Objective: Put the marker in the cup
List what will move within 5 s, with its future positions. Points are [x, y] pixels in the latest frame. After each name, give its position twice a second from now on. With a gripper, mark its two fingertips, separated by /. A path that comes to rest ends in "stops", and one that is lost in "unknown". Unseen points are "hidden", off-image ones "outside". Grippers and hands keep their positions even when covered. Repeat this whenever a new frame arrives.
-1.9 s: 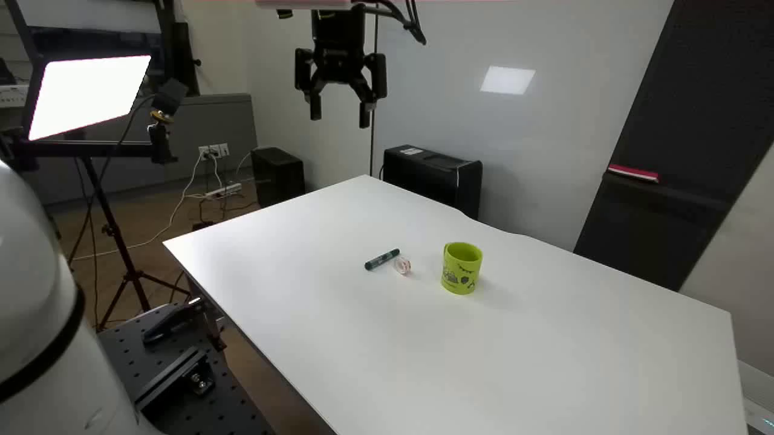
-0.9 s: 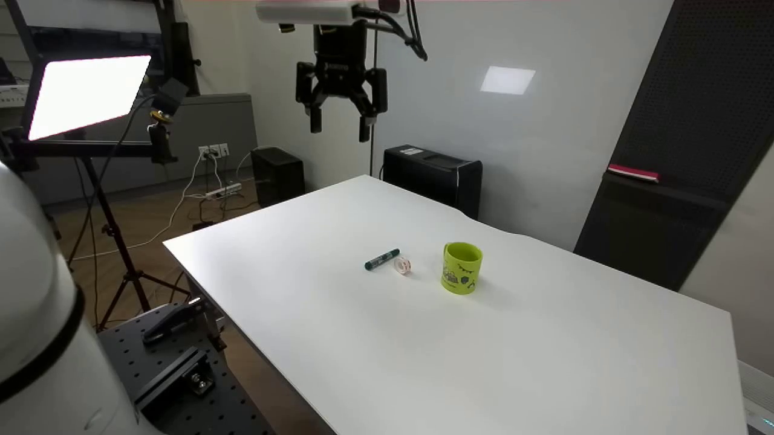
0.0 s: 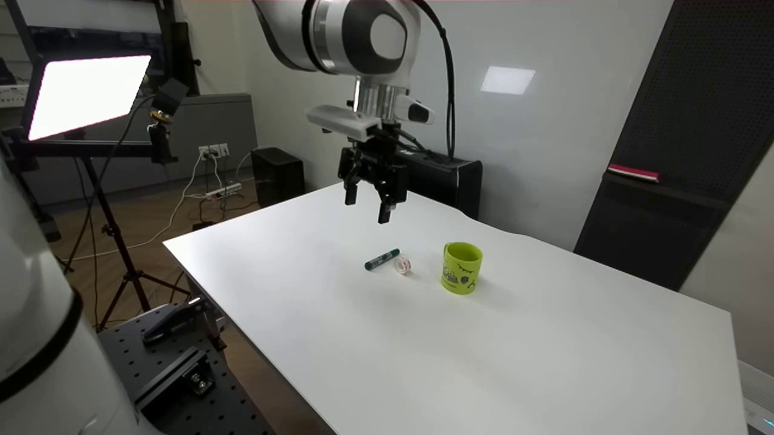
gripper: [383, 221]/[352, 204] [395, 235]/[370, 218] [395, 233]/[373, 218] [389, 230]/[367, 216] [390, 230]/[368, 216] [389, 235]/[367, 221] [388, 248]/[367, 233] [385, 255]/[365, 240] [385, 256]/[365, 241] [386, 265]/[366, 251] [385, 269]/[372, 259]

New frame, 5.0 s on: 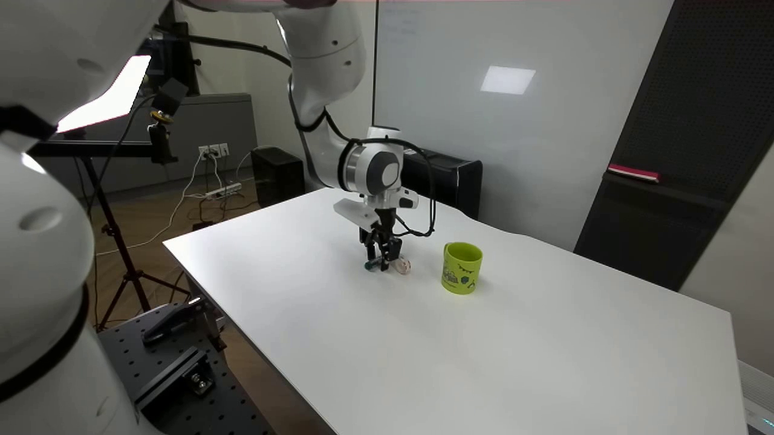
dark green marker: [382, 259] [388, 260] [406, 244] [432, 229] [440, 214] [442, 214] [447, 223] [451, 232] [450, 236] stops
gripper: [385, 269]/[372, 259] [386, 266]/[381, 263] [398, 250]/[393, 247] [430, 237]/[427, 234] [433, 213]/[431, 210] [435, 218]/[435, 214] [440, 226]/[441, 222] [442, 233]/[444, 229] [441, 236]/[444, 232] stops

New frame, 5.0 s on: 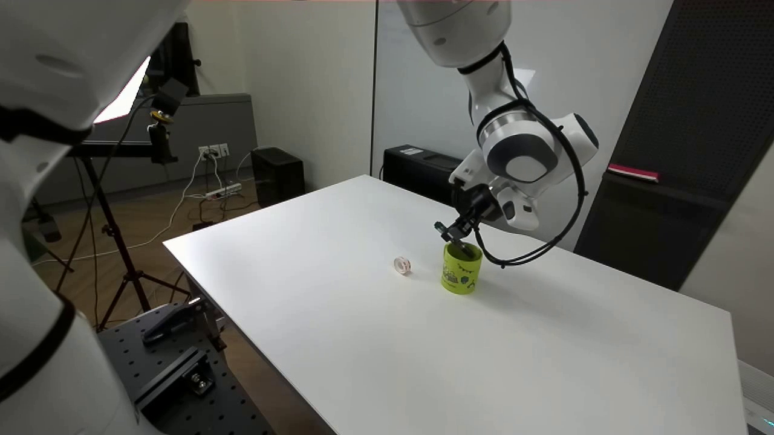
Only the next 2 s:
dark green marker: [453, 240] [457, 240] [458, 240] [459, 254] [460, 262]

